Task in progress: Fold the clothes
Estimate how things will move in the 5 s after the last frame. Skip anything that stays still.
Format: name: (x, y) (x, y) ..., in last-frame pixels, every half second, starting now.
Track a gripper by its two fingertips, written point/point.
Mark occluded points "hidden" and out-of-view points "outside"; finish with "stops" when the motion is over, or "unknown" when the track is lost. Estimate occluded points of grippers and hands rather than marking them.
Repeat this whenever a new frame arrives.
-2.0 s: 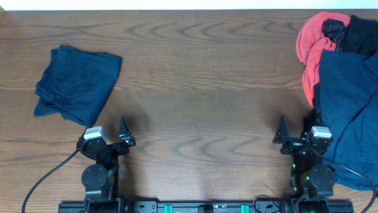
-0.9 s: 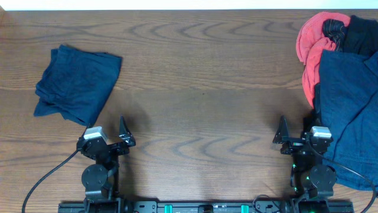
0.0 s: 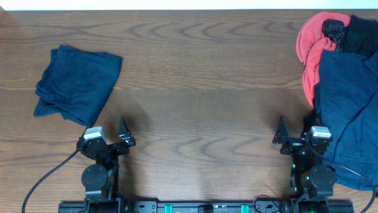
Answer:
navy blue shorts: (352, 118) (352, 118) (352, 118) (352, 118) (352, 117) (352, 117) (352, 117) (352, 117) (352, 117) (352, 117) (345, 114)
robot's right gripper: (282, 117)/(315, 119) (280, 118)/(312, 120) (299, 100)/(334, 108) (318, 96)/(346, 104) (324, 113)/(345, 120) (319, 111)/(341, 119) (315, 114)/(336, 122) (318, 109)/(341, 117) (320, 110)/(343, 118) (325, 113)/(344, 120) (335, 114)/(335, 114)

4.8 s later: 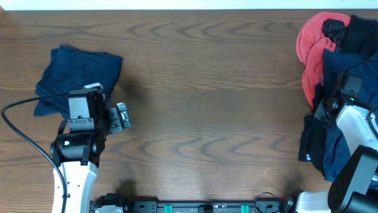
navy blue shorts: (353, 117) (332, 110) (295, 111) (277, 113) (275, 113) (273, 113) (272, 112) (271, 111) stops
robot's left gripper: (92, 117)/(123, 110) (92, 117)/(123, 110) (92, 117)/(123, 110) (102, 107)/(132, 102) (153, 92)/(178, 95) (184, 89)/(206, 94) (198, 84)/(200, 84) (167, 71)/(168, 71) (132, 83)/(138, 78) (172, 89)/(189, 84) (203, 84)/(208, 83)
robot's right gripper: (334, 116)/(335, 116) (312, 83)/(312, 83) (202, 113)/(202, 113) (230, 93)/(249, 86) (286, 91)/(312, 96) (292, 98)/(318, 105) (292, 98)/(318, 106) (292, 99)/(318, 106) stops

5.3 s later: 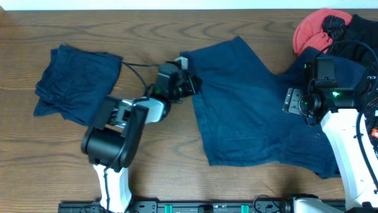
navy blue shorts: (268, 109) (225, 111) (199, 113) stops
coral red garment: (314, 46) (314, 46) (314, 46) (315, 47) (318, 55) (319, 60) (321, 60) (329, 60) (345, 66) (345, 64) (343, 62)
black printed garment: (338, 99) (338, 99) (339, 99) (343, 96) (357, 91) (360, 92) (361, 96) (362, 100) (365, 108) stops
robot's left gripper: (199, 78)/(199, 78) (137, 96)/(137, 96) (129, 124)/(130, 123) (135, 129)/(135, 129) (145, 130)/(146, 130) (145, 130)/(146, 129) (145, 129)/(146, 128) stops
robot's right gripper: (291, 102)/(319, 108) (291, 104)/(318, 109) (294, 113)/(294, 113) (317, 120)/(317, 120) outside (339, 89)/(339, 89) (306, 69)/(306, 69) (344, 61)/(344, 61) (352, 68)/(360, 70) (278, 55)/(288, 52) (248, 66)/(253, 66)

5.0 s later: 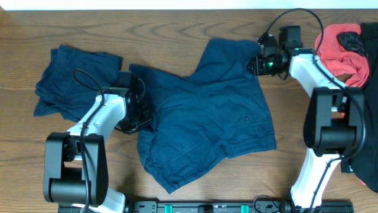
navy blue shorts: (202, 115) (203, 103) (204, 93) (204, 94) (198, 103) (169, 116) (161, 96) (193, 84) (218, 97) stops
robot's left gripper: (146, 126)/(146, 126) (146, 124)/(147, 123) (149, 121)/(150, 120) (149, 121)/(150, 121) (145, 128)/(145, 128) (120, 116)/(120, 116) (158, 26)/(159, 25) (233, 62)/(233, 62) (221, 94)/(235, 97) (157, 106)/(172, 102) (152, 112)/(168, 108)
robot's right gripper: (248, 66)/(255, 66) (244, 18)/(245, 18) (253, 57)/(265, 58) (265, 92)/(277, 93) (267, 91)/(279, 92) (269, 88)/(281, 89) (270, 88)/(283, 90) (289, 91)/(302, 94) (285, 90)/(298, 93) (231, 97)/(244, 90) (214, 119)/(223, 110)

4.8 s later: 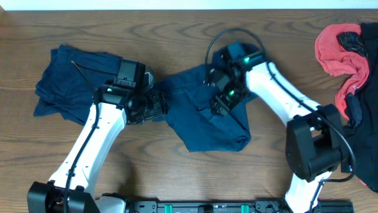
navy blue shorts: (216, 99) (217, 98) (227, 95) (237, 91) (241, 91) (240, 86) (243, 87) (245, 88) (247, 88) (236, 91) (221, 95)
robot's left gripper: (153, 112)/(168, 108) (152, 112)/(168, 108) (155, 116)/(172, 110) (171, 117)/(184, 113) (178, 108)/(180, 108) (171, 72)/(174, 71) (185, 103)/(199, 98) (199, 104)/(202, 103) (196, 110)/(206, 107) (169, 96)/(170, 96) (163, 98)/(177, 94)
robot's right gripper: (213, 113)/(226, 102) (238, 107)/(238, 107) (308, 57)/(308, 57) (304, 74)/(304, 74) (314, 78)/(314, 78) (311, 83)/(311, 83) (308, 83)/(310, 84) (308, 84)/(311, 84) (308, 84)/(311, 84) (308, 84)/(311, 85) (304, 97)/(306, 98)

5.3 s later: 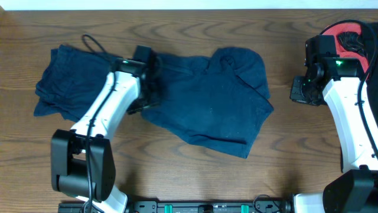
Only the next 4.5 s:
navy blue shorts: (211, 98) (213, 97) (220, 94) stops
robot's left gripper: (136, 109)/(151, 105) (135, 109)/(145, 102) (159, 103)/(167, 97) (158, 121)/(167, 114) (163, 113)/(172, 107) (167, 112)/(168, 112) stops
robot's right gripper: (304, 97)/(307, 98) (303, 97)/(307, 98) (303, 97)/(307, 98) (303, 97)/(307, 98) (303, 98)/(307, 99) (291, 117)/(296, 118) (250, 137)/(266, 146) (252, 134)/(267, 146) (252, 130)/(261, 144) (258, 126)/(266, 143)

